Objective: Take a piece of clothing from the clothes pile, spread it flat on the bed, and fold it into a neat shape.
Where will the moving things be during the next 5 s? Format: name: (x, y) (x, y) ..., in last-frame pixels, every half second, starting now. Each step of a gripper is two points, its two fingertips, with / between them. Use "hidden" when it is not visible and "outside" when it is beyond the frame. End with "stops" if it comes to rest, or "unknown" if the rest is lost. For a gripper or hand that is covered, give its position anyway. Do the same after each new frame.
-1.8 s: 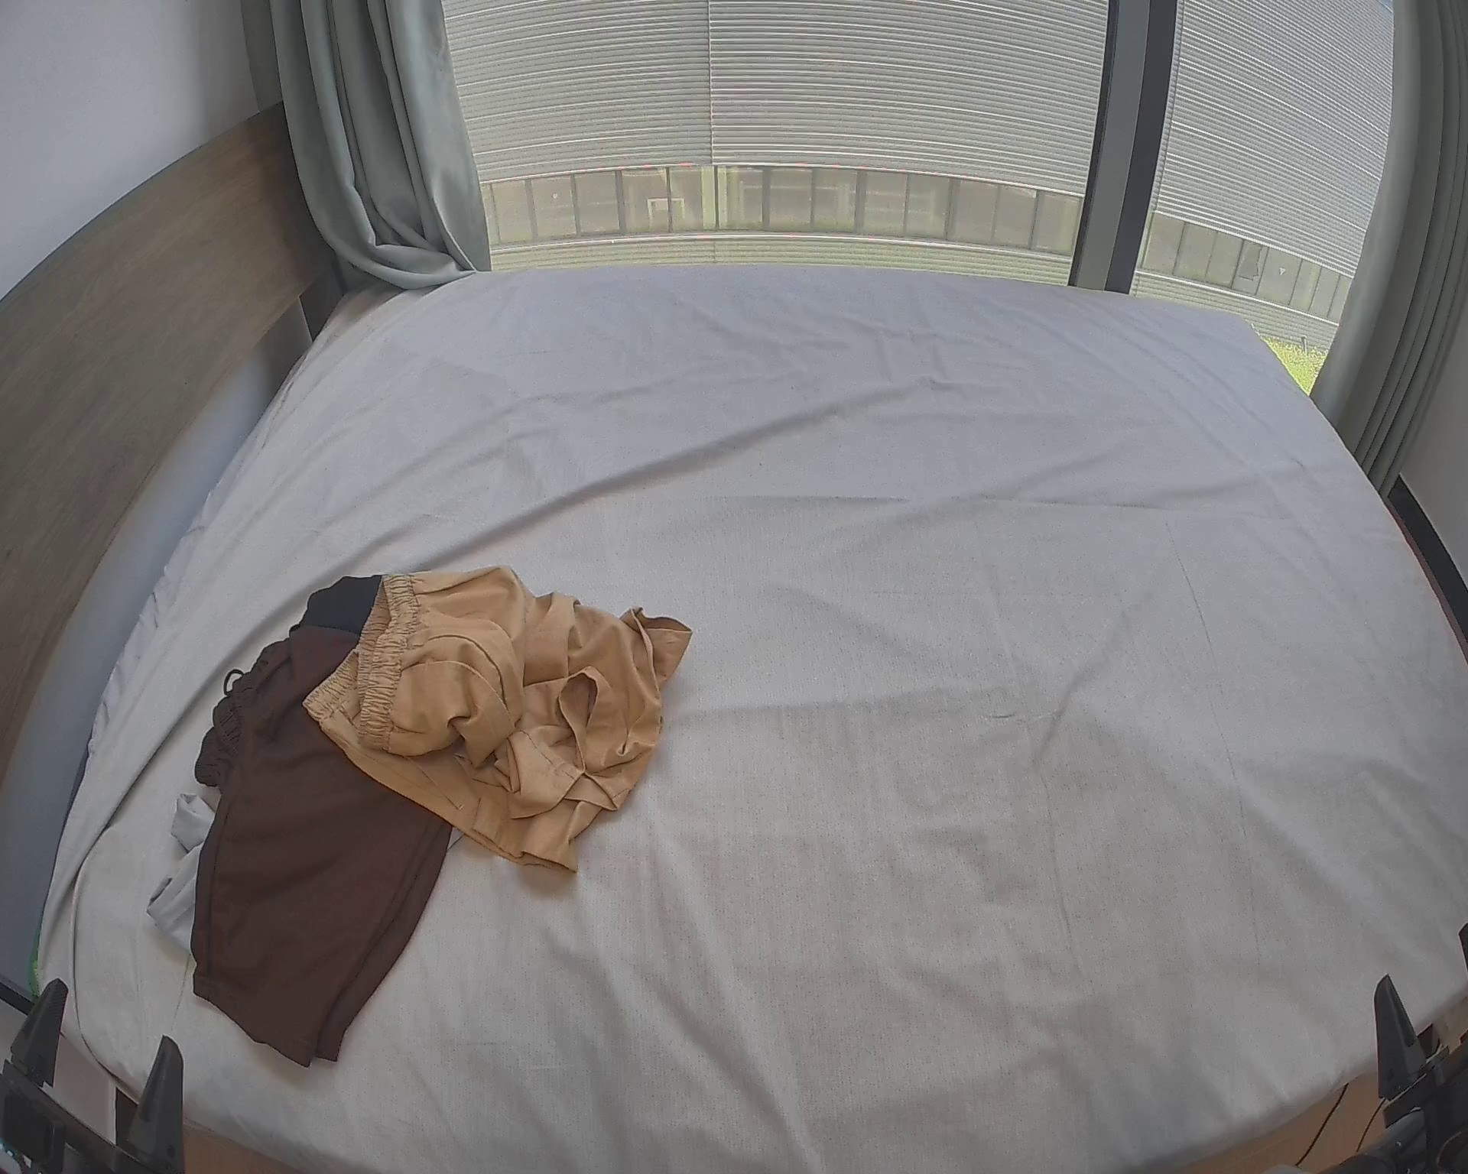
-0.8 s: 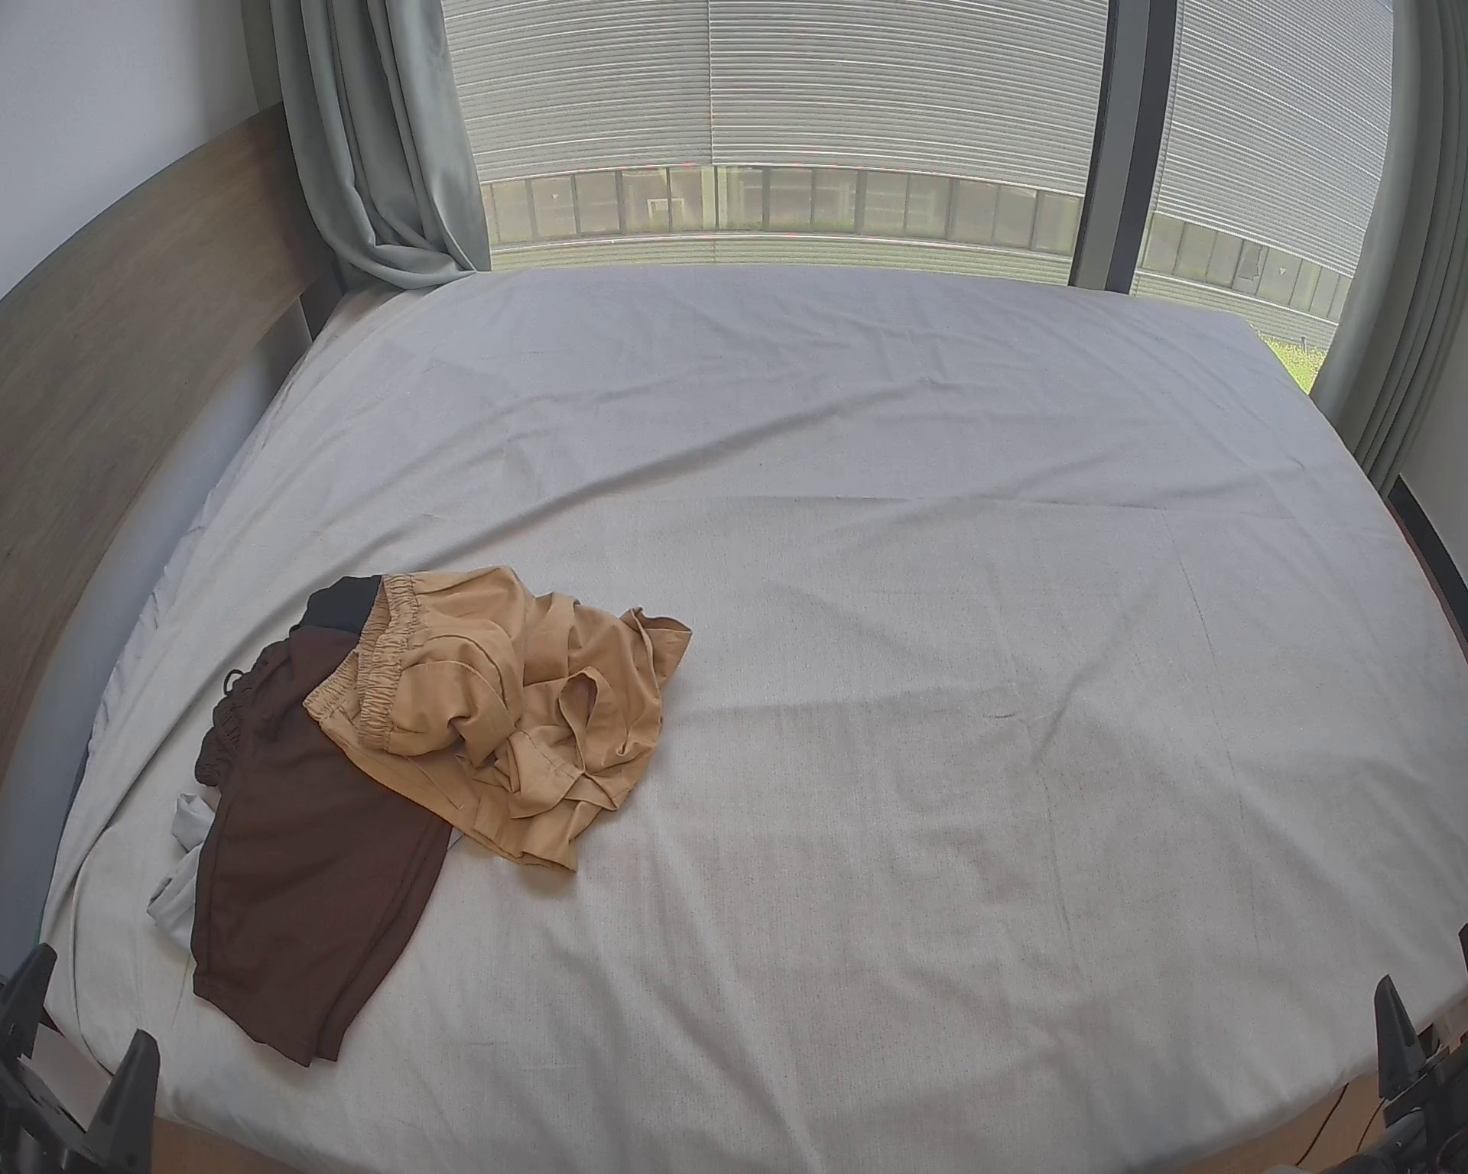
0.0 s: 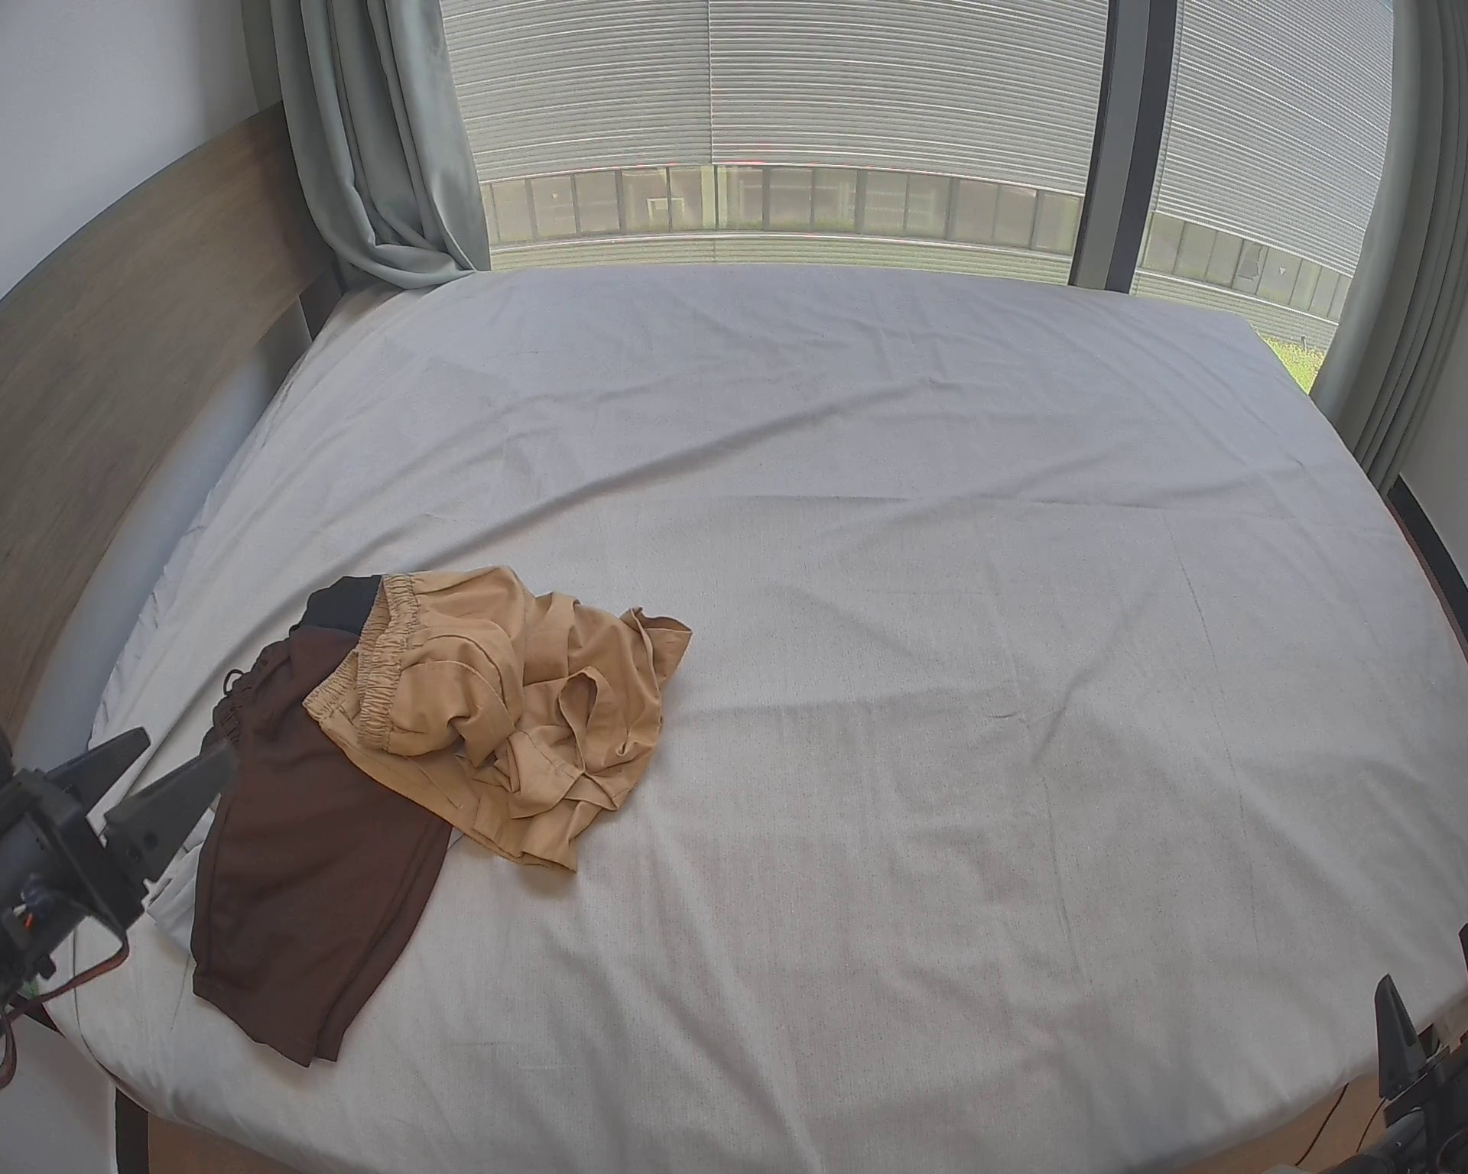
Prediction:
robot's left gripper: (148, 726)/(227, 741) (266, 692)/(341, 678) (303, 688)/(372, 662) (295, 680)/(358, 649) (303, 662)/(362, 629) (329, 640)/(388, 609) (354, 650)/(412, 620) (376, 666)/(433, 638) (397, 672)/(450, 647) (429, 657)/(485, 635) (453, 657)/(509, 637)

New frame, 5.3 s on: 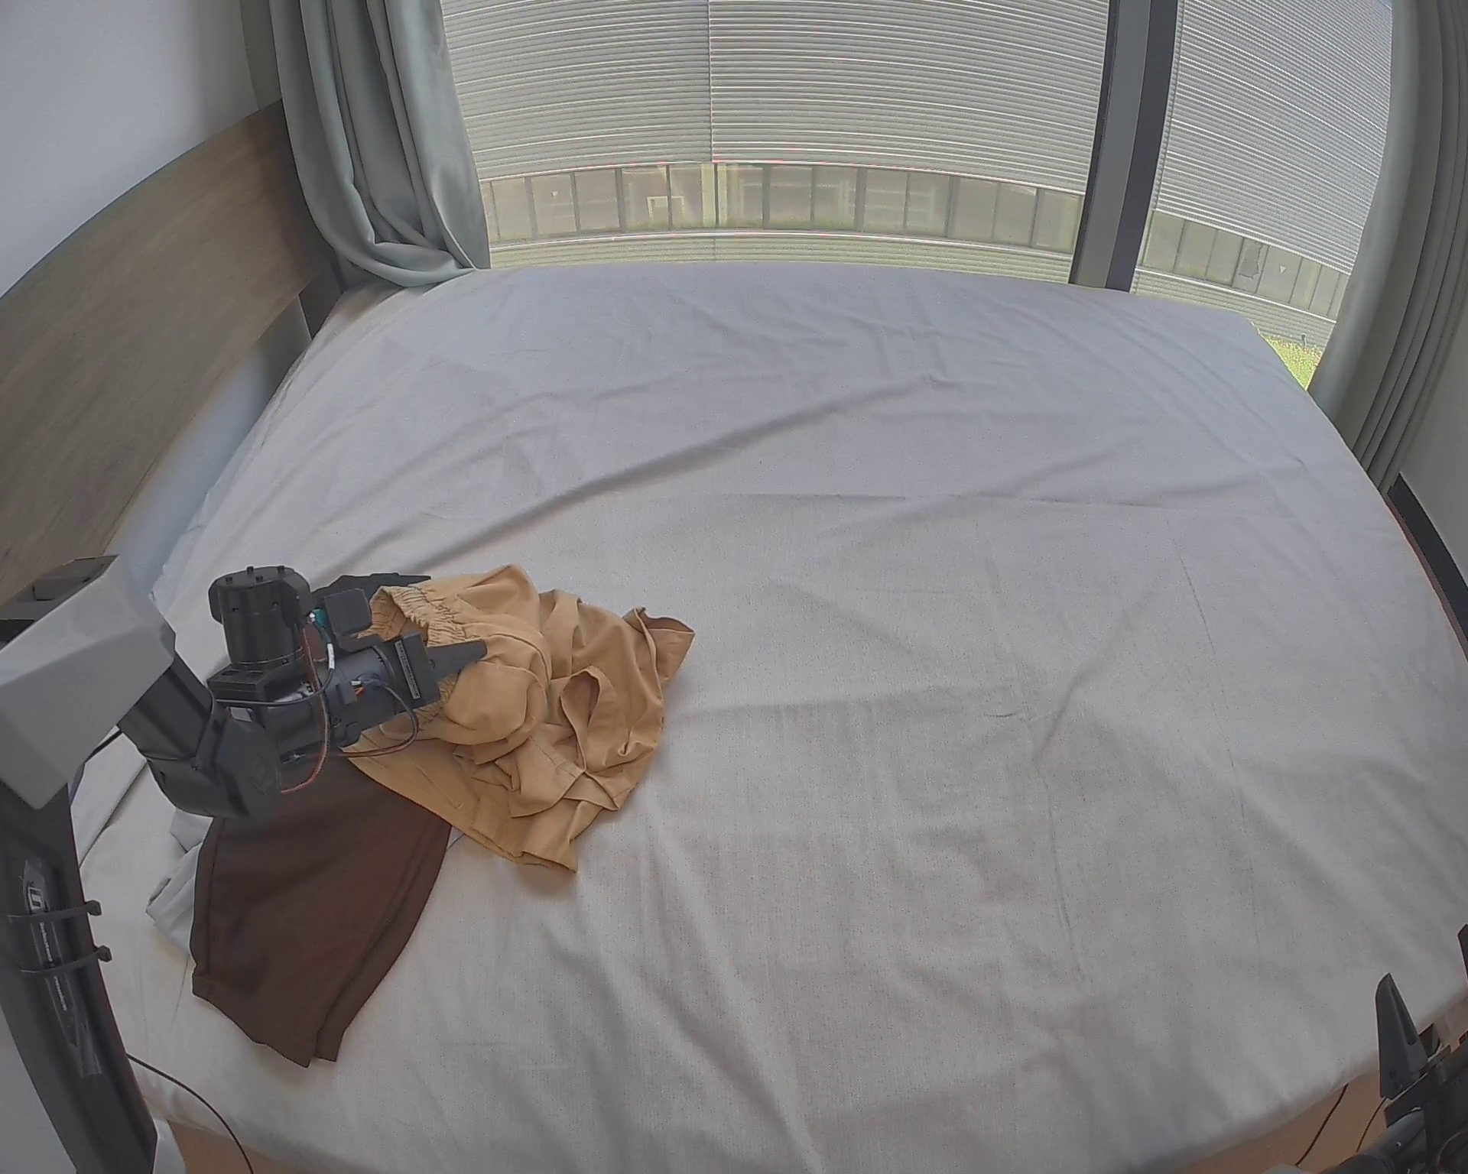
tan drawstring shorts: (511, 706) (514, 704) (510, 696) (508, 696) (516, 688) (539, 675) (573, 668) (631, 669) (723, 685) (821, 709) (949, 703)
robot's left gripper: (475, 649)/(480, 647) (477, 619)/(480, 618) (462, 558)/(464, 556) (435, 543)/(436, 540) (464, 521)/(465, 516) (525, 462)/(525, 456) (530, 417)/(529, 409) (598, 385)/(598, 377) (744, 358)/(745, 348) (904, 386)/(905, 375) (1039, 331)/(1038, 318)

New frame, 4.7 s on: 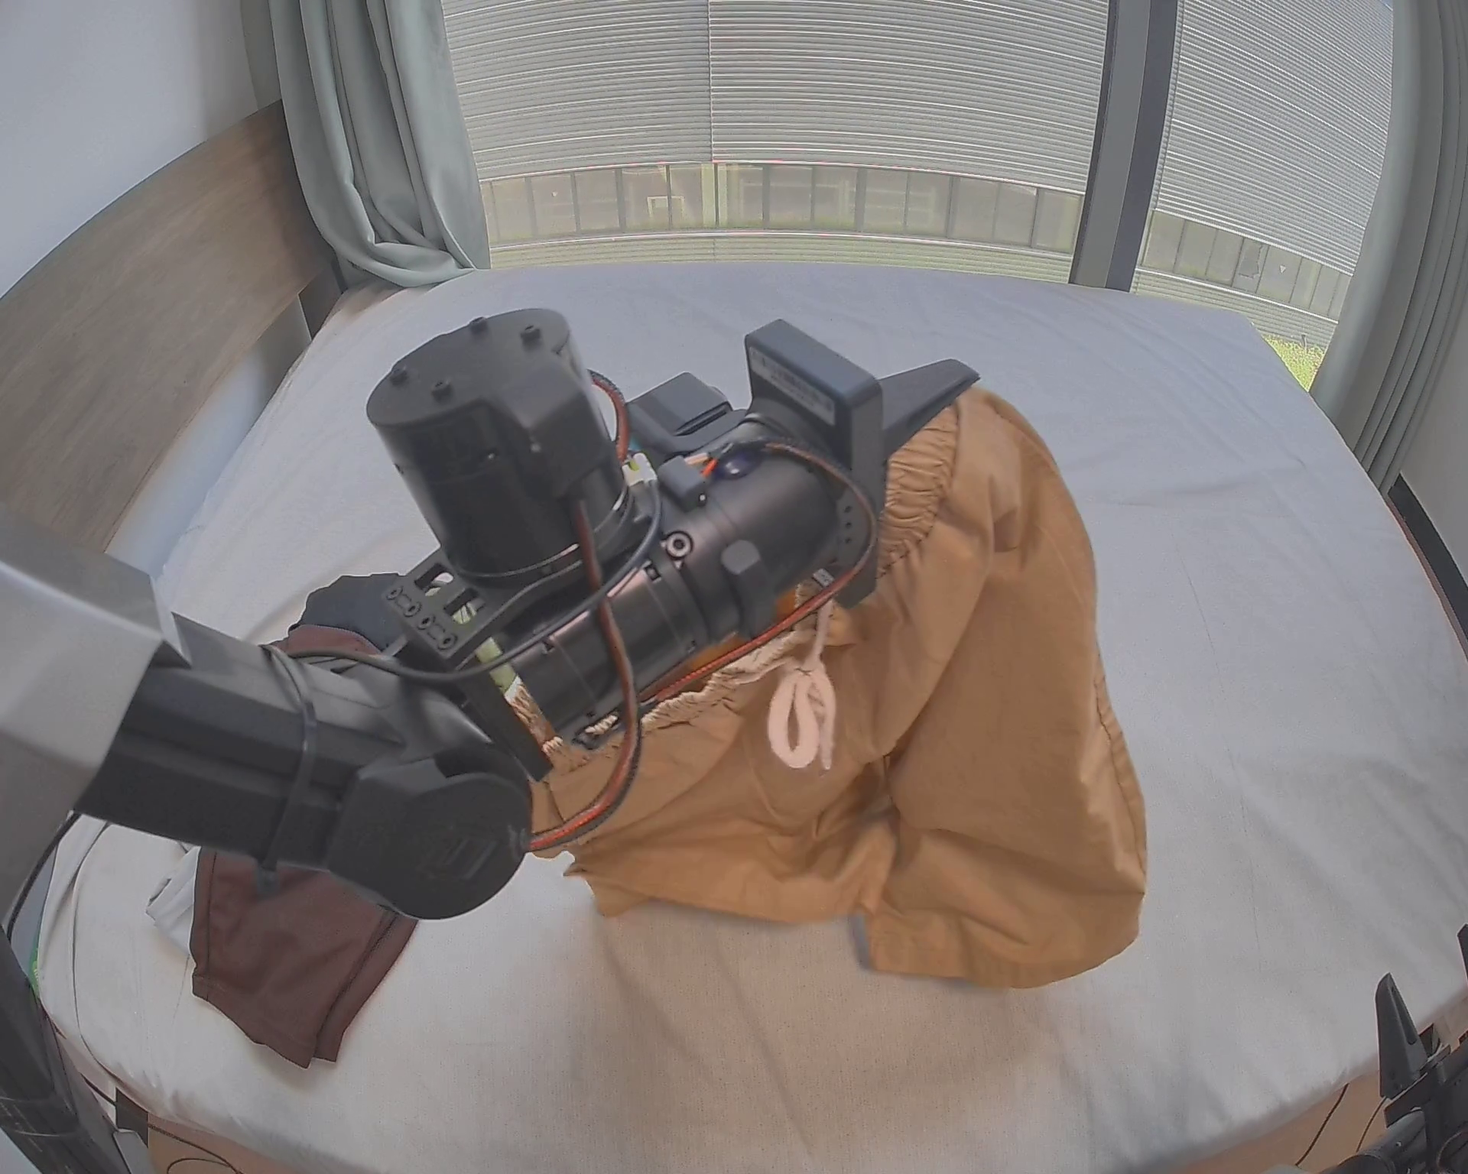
tan drawstring shorts: (865, 722) (1005, 690) (867, 674) (759, 750) (762, 770) (770, 782) (778, 792) stops
robot's left gripper: (974, 373)/(975, 362) (1039, 229)/(1036, 215) (859, 346)/(857, 335) (658, 541)/(657, 533) (612, 590)/(612, 584) (598, 632)/(600, 627) (603, 694)/(606, 690) stops
robot's right gripper: (1392, 971)/(1466, 925) (1391, 971)/(1466, 925) (1392, 971)/(1466, 925) (1392, 971)/(1466, 925) (1392, 971)/(1466, 925) (1391, 971)/(1466, 925) (1391, 971)/(1466, 925) (1391, 971)/(1466, 925) (1436, 927)/outside outside outside

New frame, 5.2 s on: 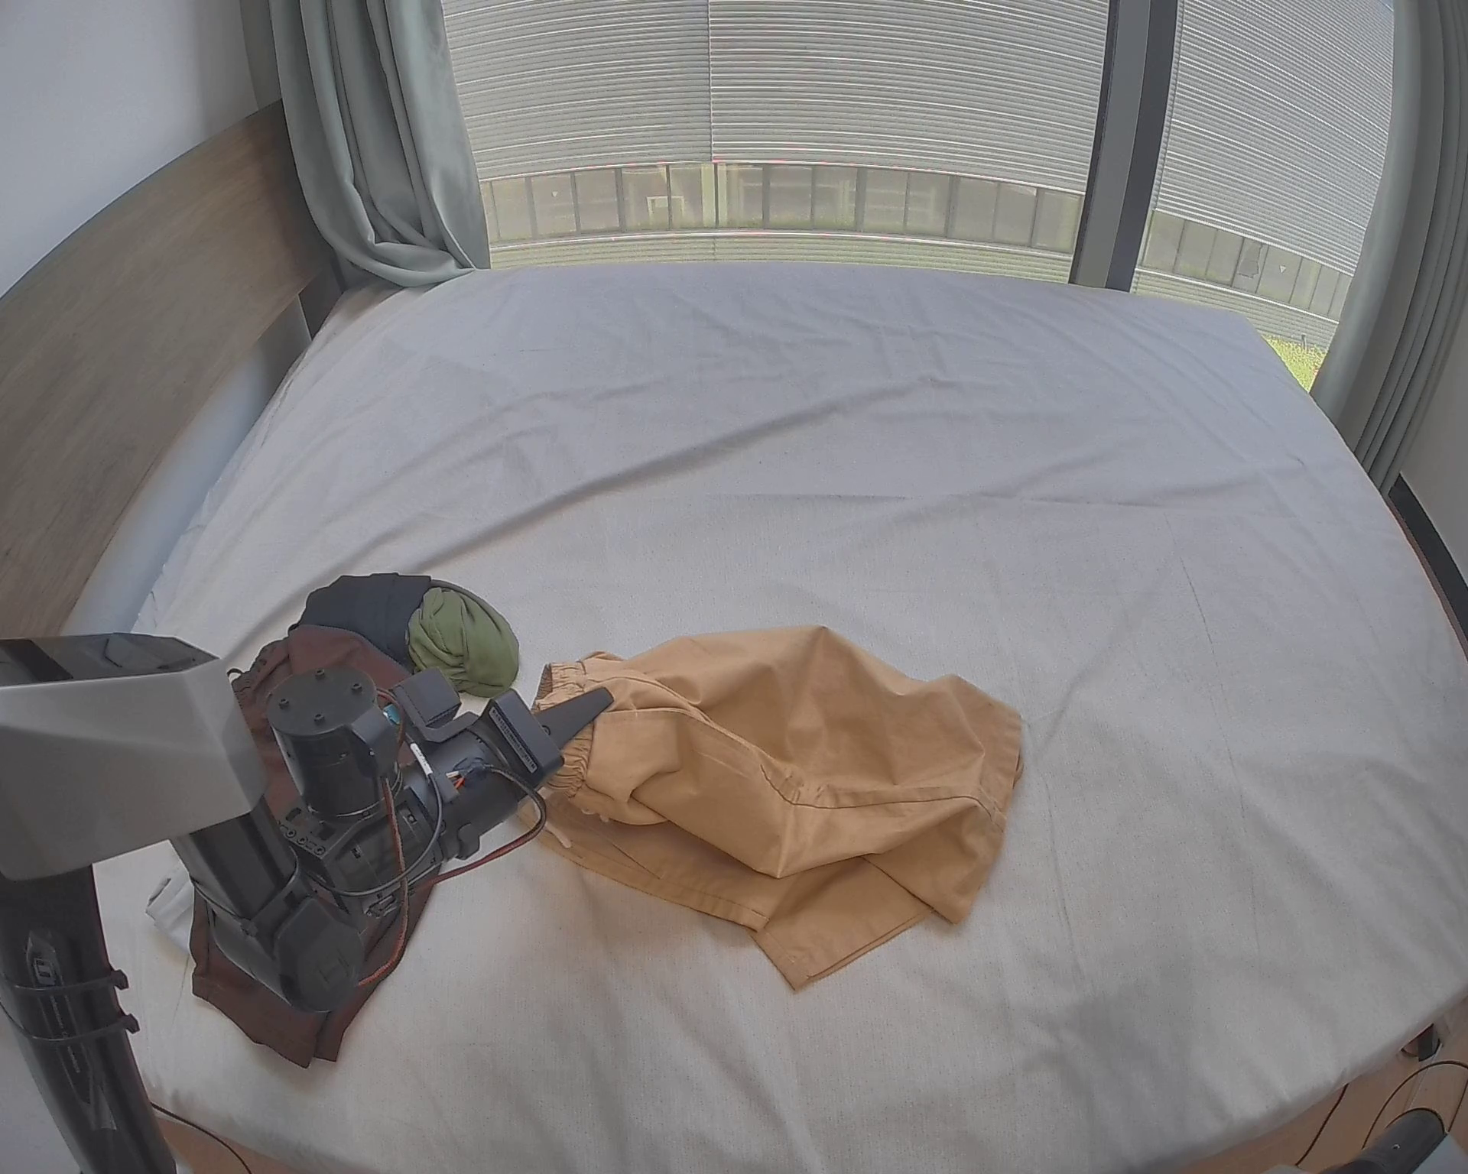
robot's left gripper: (602, 698)/(605, 694) (602, 697)/(606, 694) (606, 700)/(609, 697) (610, 704)/(613, 701) (609, 705)/(612, 702) (590, 693)/(593, 689) (576, 681)/(579, 678) (568, 675)/(571, 672) (567, 673)/(570, 669) (566, 673)/(569, 669) (548, 667)/(551, 663)
robot's right gripper: outside (1447, 629)/outside (1331, 585)/(1379, 593) (1229, 651)/(1285, 664) (1114, 705)/(1175, 721) (1054, 747)/(1112, 769) (1010, 770)/(1065, 794) (978, 795)/(1032, 821) (946, 798)/(1000, 826) (932, 784)/(978, 820) (959, 765)/(998, 802)

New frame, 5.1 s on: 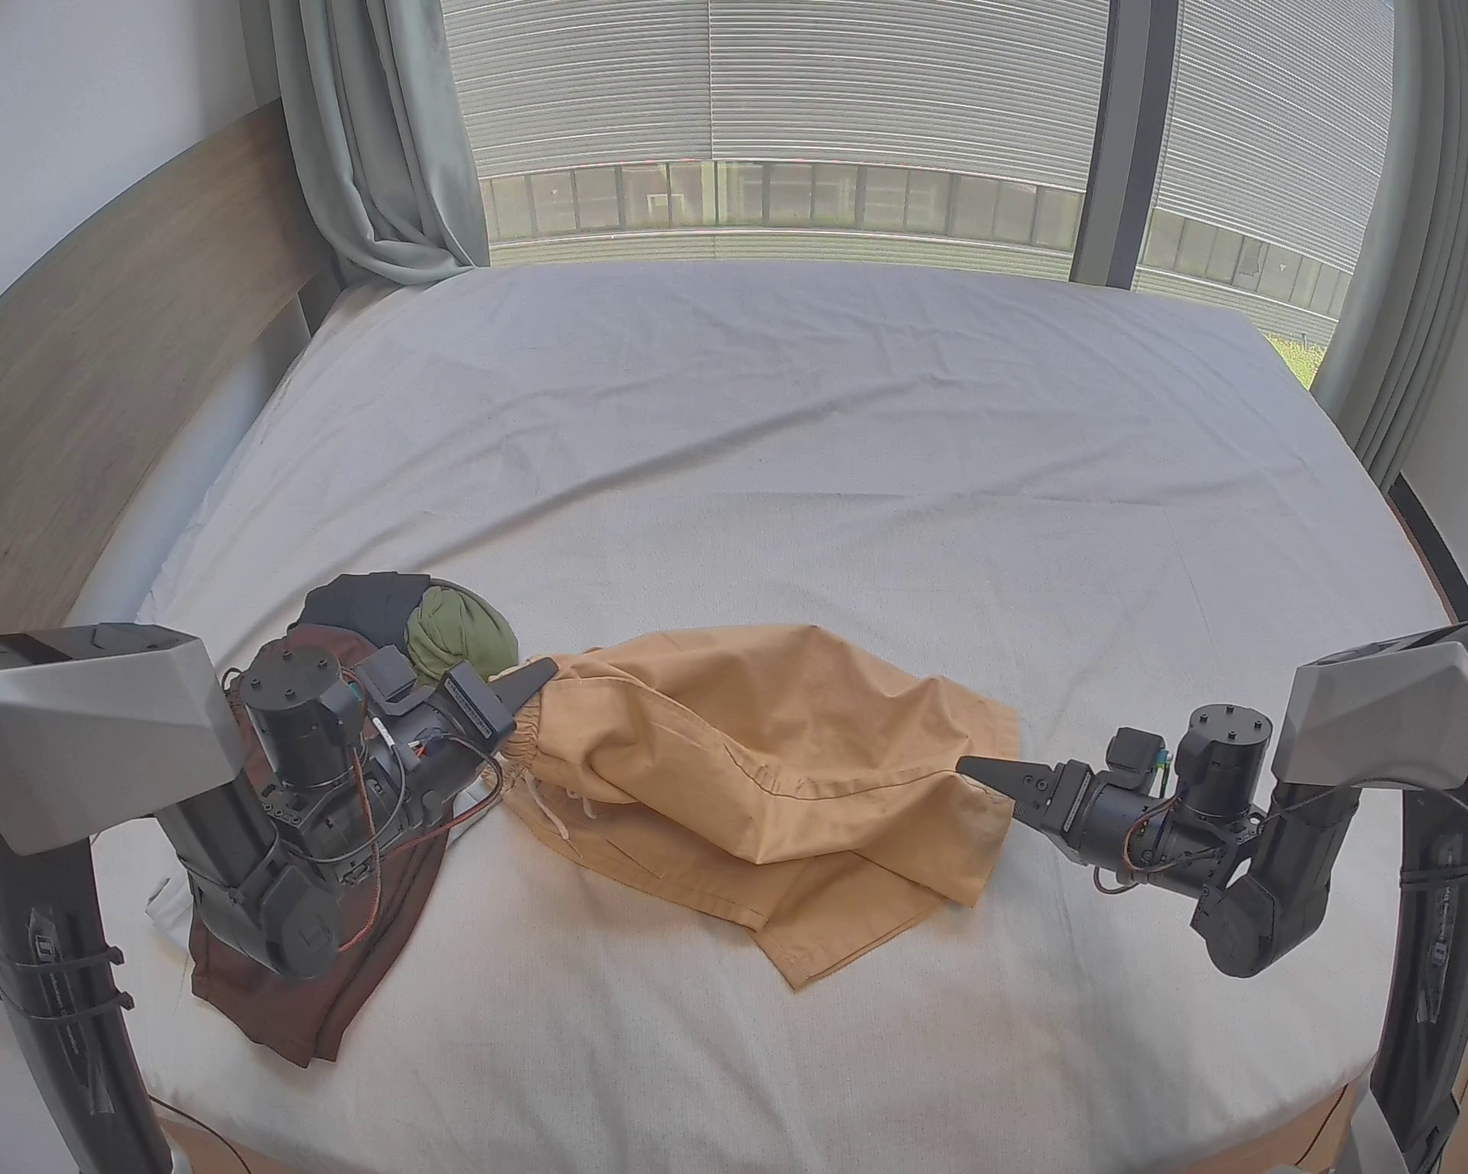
tan drawstring shorts: (766, 786) (766, 786) (769, 785) (772, 784) (771, 785) (769, 786) (770, 785) (769, 780) (769, 772) (771, 763) (773, 754)
robot's left gripper: (547, 668)/(550, 664) (549, 668)/(552, 664) (550, 671)/(553, 667) (554, 680)/(557, 676) (556, 683)/(559, 679) (556, 682)/(559, 678) (556, 685)/(559, 682) (558, 679)/(561, 675) (544, 635)/(547, 632) (535, 599)/(538, 595) (531, 577)/(534, 574)
robot's right gripper: (964, 758)/(1003, 795) (958, 759)/(990, 788) (988, 762)/(990, 763) (1011, 760)/(1012, 762) (952, 729)/(979, 760) (925, 717)/(957, 747) (938, 728)/(944, 733) (959, 723)/(961, 724) (1008, 704)/(1009, 705) (1021, 675)/(1022, 676) (1034, 651)/(1035, 652)

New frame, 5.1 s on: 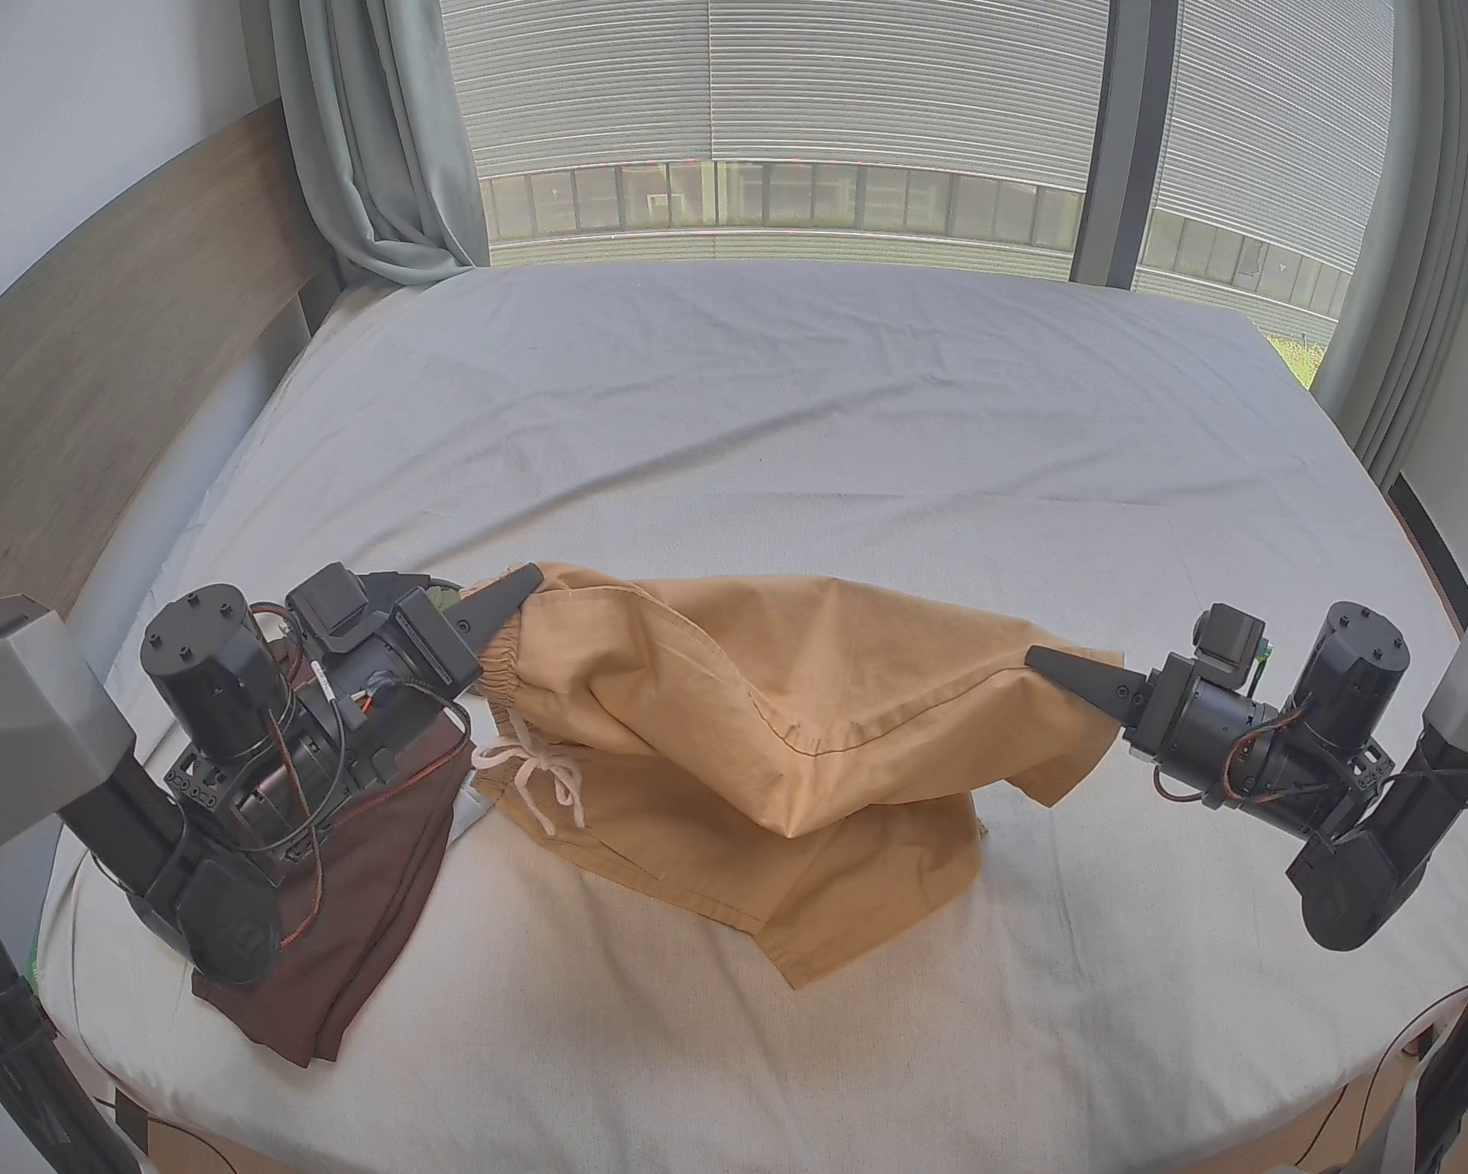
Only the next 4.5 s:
tan drawstring shorts: (773, 752) (780, 736) (788, 722) (794, 717) (799, 714) (801, 713) (798, 706) (793, 692) (790, 684) (784, 683)
robot's left gripper: (530, 574)/(533, 571) (516, 545)/(519, 541) (506, 539)/(509, 535) (489, 541)/(492, 537) (486, 549)/(489, 545) (477, 564)/(480, 561) (476, 553)/(479, 549) (486, 493)/(489, 490) (501, 473)/(505, 469) (517, 469)/(521, 466)
robot's right gripper: (1035, 648)/(1036, 650) (1051, 624)/(1051, 625) (1101, 587)/(1102, 588) (1137, 561)/(1137, 563) (1159, 542)/(1159, 543) (1178, 520)/(1178, 522) (1176, 523)/(1176, 524) (1142, 496)/(1143, 497) (1110, 493)/(1111, 494) (1084, 482)/(1085, 483)

